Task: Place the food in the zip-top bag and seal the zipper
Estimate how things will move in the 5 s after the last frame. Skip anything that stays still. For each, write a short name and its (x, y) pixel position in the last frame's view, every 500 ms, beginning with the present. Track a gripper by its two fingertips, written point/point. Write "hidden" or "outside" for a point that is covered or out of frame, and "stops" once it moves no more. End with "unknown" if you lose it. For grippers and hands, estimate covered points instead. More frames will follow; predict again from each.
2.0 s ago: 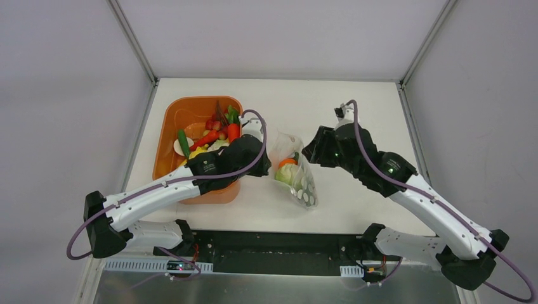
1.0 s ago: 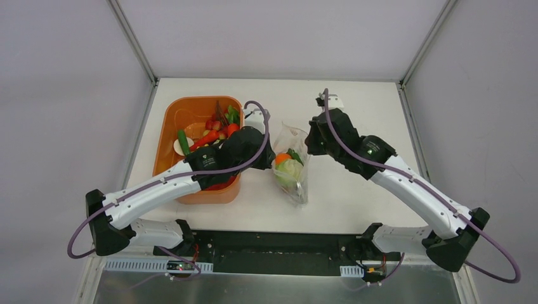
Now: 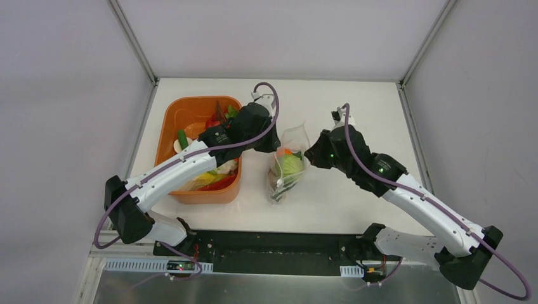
clear polka-dot zip-top bag: (288, 164) (291, 168) (293, 172) stops
robot's left gripper: (281, 143)/(281, 143) (284, 144)/(284, 144) (274, 147)/(276, 147) (264, 142)/(273, 143) (219, 141)/(238, 141) (198, 139)/(216, 137) (206, 122)/(221, 121) (211, 127)/(223, 126) (211, 127)/(216, 127) (209, 130)/(224, 129) (201, 127)/(221, 126)
robot's right gripper: (306, 152)/(306, 152) (305, 145)/(305, 145) (294, 150)/(294, 150) stops

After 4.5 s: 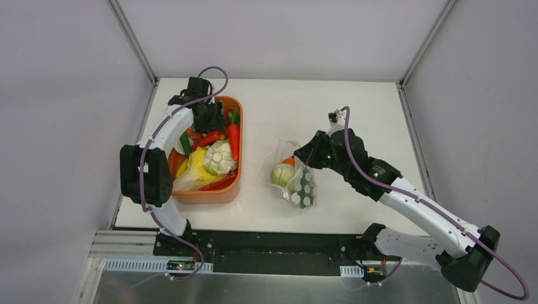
red chili pepper: (208, 139) (206, 140) (205, 141) (203, 141) (203, 141) (203, 140) (202, 134) (221, 115) (254, 135) (273, 149) (280, 157)
robot's left gripper: (209, 130)/(224, 129) (201, 127)/(221, 127) (201, 136)/(218, 140) (205, 137)/(210, 138) (202, 136)/(215, 139) (205, 137)/(209, 138) (203, 127)/(207, 127) (217, 108)/(220, 107) (253, 132)/(255, 131) (270, 144)/(272, 143) (278, 153)/(280, 152)

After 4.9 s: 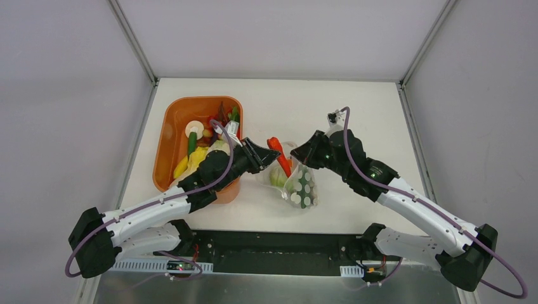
clear polka-dot zip-top bag: (291, 175) (292, 175) (294, 175) (295, 175) (296, 175) (296, 175) (295, 175) (309, 175) (319, 175) (306, 181) (298, 180)
red chili pepper: (280, 156) (284, 165) (289, 173) (291, 180) (290, 184) (290, 184) (292, 187) (304, 192) (312, 196) (298, 197) (291, 195)
robot's left gripper: (277, 152)/(279, 152) (282, 161)/(285, 160) (291, 166)/(298, 165) (280, 167)/(294, 168) (263, 167)/(279, 169) (258, 178)/(273, 179) (269, 171)/(272, 172) (286, 153)/(286, 153) (306, 157)/(306, 157) (283, 168)/(283, 168) (277, 159)/(277, 159)
robot's right gripper: (292, 151)/(292, 151) (292, 149)/(293, 149) (295, 148)/(295, 148) (295, 148)/(296, 148) (297, 147)/(297, 148) (297, 148)/(297, 148) (295, 150)/(296, 150) (302, 154)/(302, 154) (318, 151)/(318, 151) (300, 159)/(301, 159) (297, 156)/(299, 157)

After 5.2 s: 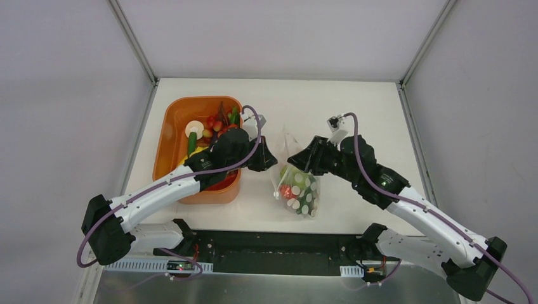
clear polka-dot zip-top bag: (297, 179) (297, 178) (297, 178) (297, 178) (297, 176) (295, 174) (293, 173) (289, 173) (287, 168) (286, 162) (287, 158)
red chili pepper: (289, 193) (290, 193) (291, 193) (291, 193) (291, 191) (290, 191) (288, 190) (282, 185) (279, 176) (276, 167) (280, 168)
robot's left gripper: (277, 160)/(277, 160) (278, 160)/(278, 160) (278, 159)/(278, 159) (279, 159)/(279, 159) (279, 158)/(279, 158) (278, 158)/(278, 158) (277, 157)/(277, 157) (273, 154)/(273, 154) (279, 140)/(279, 140) (280, 135)/(280, 135) (279, 135)/(279, 135)
robot's right gripper: (289, 158)/(296, 159) (286, 152)/(293, 153) (291, 152)/(291, 152) (293, 148)/(293, 148) (290, 153)/(294, 153) (294, 154)/(304, 153) (313, 151)/(323, 154) (305, 178)/(312, 180) (300, 175)/(305, 176) (297, 173)/(301, 174) (296, 162)/(306, 164)

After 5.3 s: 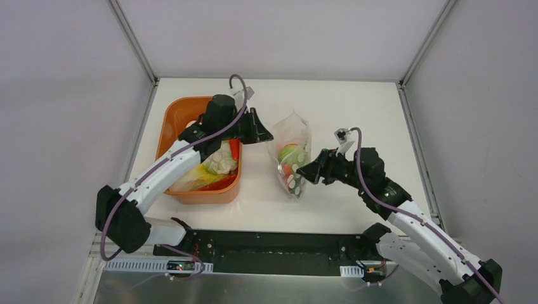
clear polka-dot zip-top bag: (290, 155) (277, 156) (276, 157) (277, 157) (277, 160) (279, 166) (291, 170) (294, 209) (293, 192) (291, 197) (289, 202)
red chili pepper: (288, 173) (282, 180) (281, 181) (282, 181) (285, 180) (291, 179) (298, 186) (304, 224) (311, 191) (310, 193) (309, 195)
robot's left gripper: (274, 136)/(274, 136) (272, 143)/(272, 143) (269, 143)/(269, 143) (270, 143)/(270, 143) (270, 144)/(270, 144) (252, 141)/(270, 137) (231, 140)/(253, 143) (222, 138)/(245, 149) (247, 142)/(266, 159) (273, 136)/(286, 156) (292, 147)/(302, 167)
robot's right gripper: (297, 170)/(307, 168) (288, 192)/(299, 181) (284, 183)/(291, 175) (286, 175)/(286, 175) (291, 173)/(291, 173) (301, 167)/(301, 167) (301, 161)/(301, 161) (303, 189)/(303, 189) (303, 171)/(303, 171) stops

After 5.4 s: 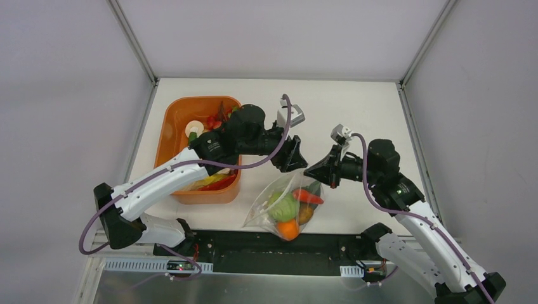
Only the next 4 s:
robot's left gripper: (301, 153)/(308, 163) (306, 161)/(309, 166) (306, 165)/(307, 168) (308, 163)/(310, 166) (308, 165)/(309, 168) (308, 165)/(310, 168) (309, 166)/(309, 166) (309, 169)/(309, 169) (310, 173)/(310, 173)

